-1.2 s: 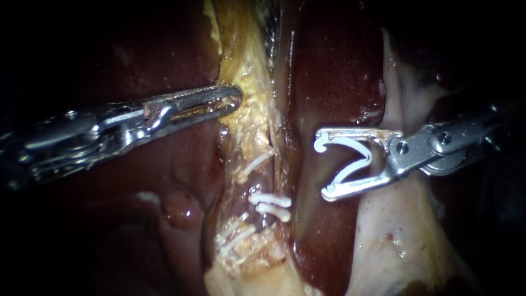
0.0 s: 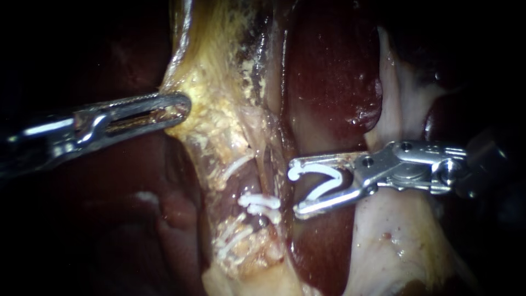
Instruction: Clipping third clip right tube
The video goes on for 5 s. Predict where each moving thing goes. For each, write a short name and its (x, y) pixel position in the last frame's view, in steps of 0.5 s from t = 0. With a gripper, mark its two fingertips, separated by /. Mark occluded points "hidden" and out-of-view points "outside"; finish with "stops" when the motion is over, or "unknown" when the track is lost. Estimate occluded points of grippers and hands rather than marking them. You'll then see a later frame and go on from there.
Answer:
white surgical clip: (317, 182) (297, 180) (275, 178) (263, 183) (254, 193) (248, 193) (245, 185) (246, 182) (249, 181) (247, 178) (245, 177)
yellowish gallbladder tissue: (228, 74) (223, 74) (219, 74) (217, 73) (215, 71) stops
left gripper: (187, 97)/(188, 110) (182, 99)/(183, 112) (178, 101)/(179, 114) (173, 99)/(175, 112) (168, 92)/(170, 105) (166, 88)/(168, 100) stops
right gripper: (290, 164)/(297, 213) (272, 163)/(275, 208) (251, 161)/(251, 203) (240, 166)/(241, 207) (229, 179)/(235, 215) (222, 182)/(231, 215) (217, 176)/(227, 206) (219, 172)/(228, 202) (222, 173)/(231, 201) (220, 173)/(228, 197) (219, 176)/(223, 190)

